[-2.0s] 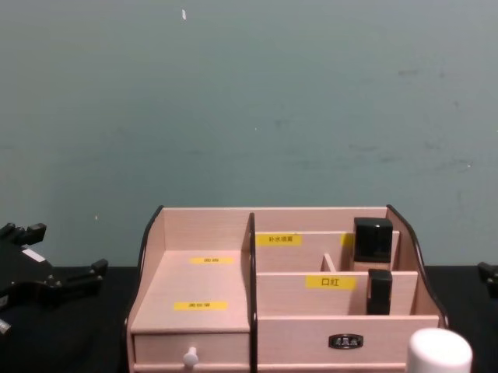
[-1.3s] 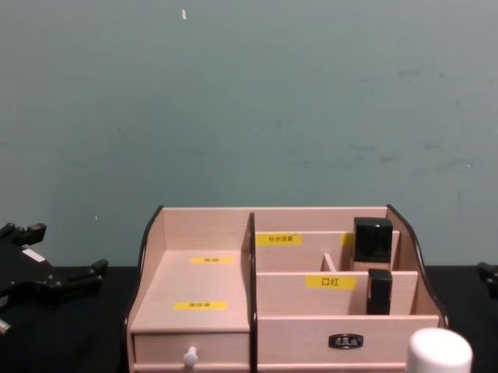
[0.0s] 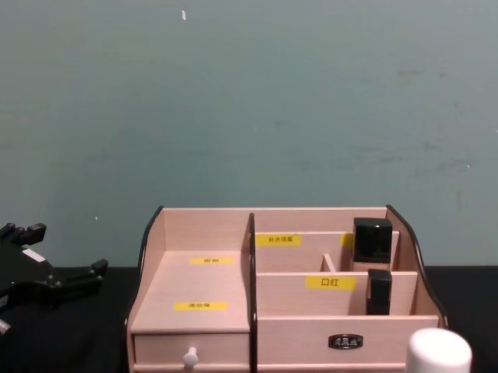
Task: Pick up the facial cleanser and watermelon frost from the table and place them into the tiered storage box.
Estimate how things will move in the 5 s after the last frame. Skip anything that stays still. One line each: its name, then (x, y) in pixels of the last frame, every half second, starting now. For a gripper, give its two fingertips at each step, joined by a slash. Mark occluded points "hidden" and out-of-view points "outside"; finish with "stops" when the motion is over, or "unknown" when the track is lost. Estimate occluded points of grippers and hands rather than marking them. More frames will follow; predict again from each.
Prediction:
white spray bottle: (439, 361) (439, 361) (439, 361) (439, 361) (439, 361) (439, 361) (439, 361) (440, 359) (419, 326) (365, 249) (335, 178)
right gripper: outside (458, 215)/(496, 173) (444, 309)/(484, 254) (430, 371)/(469, 328) (424, 371)/(463, 366) (416, 371)/(454, 371) outside outside outside (301, 211)/(331, 185) (297, 170)/(324, 149)

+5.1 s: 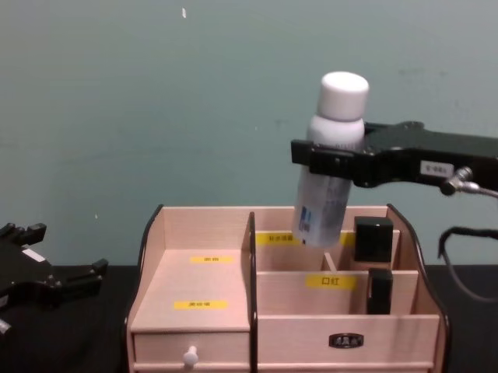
white spray bottle: (331, 161) (319, 174) (307, 187) (300, 203) (295, 219) (295, 237) stops
right gripper: (295, 152)/(321, 134) (285, 165)/(311, 147) (276, 178)/(301, 161) (269, 194)/(293, 177) (264, 207)/(290, 189) (261, 208)/(301, 187) (269, 180)/(314, 159) (276, 255)/(323, 221) (284, 330)/(331, 283) (288, 371)/(335, 316) outside

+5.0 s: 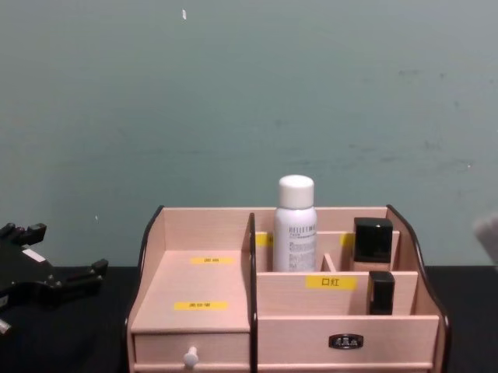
cream jar with blue lid: hidden hidden hidden hidden hidden hidden (270, 364) (252, 329) (221, 272) (204, 256) (197, 269)
right gripper: outside (289, 371)/(341, 371) (276, 371)/(331, 371) (268, 371)/(320, 371) (279, 371)/(308, 371) (279, 371)/(308, 371) (256, 371)/(291, 346) (220, 333)/(260, 293) (190, 268)/(230, 236) (173, 250)/(213, 221) (166, 262)/(206, 234)

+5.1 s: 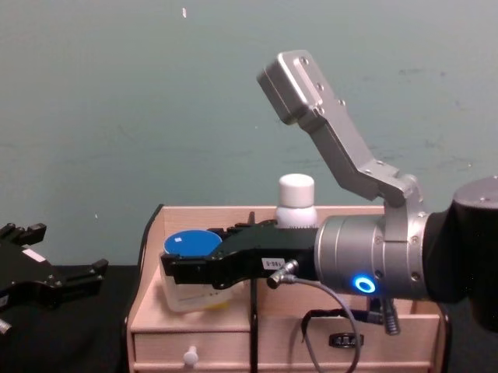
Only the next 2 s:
right gripper: (165, 264)/(205, 236) (162, 250)/(212, 219) (185, 237)/(239, 203) (308, 231)/(347, 199) (431, 225)/(455, 195)

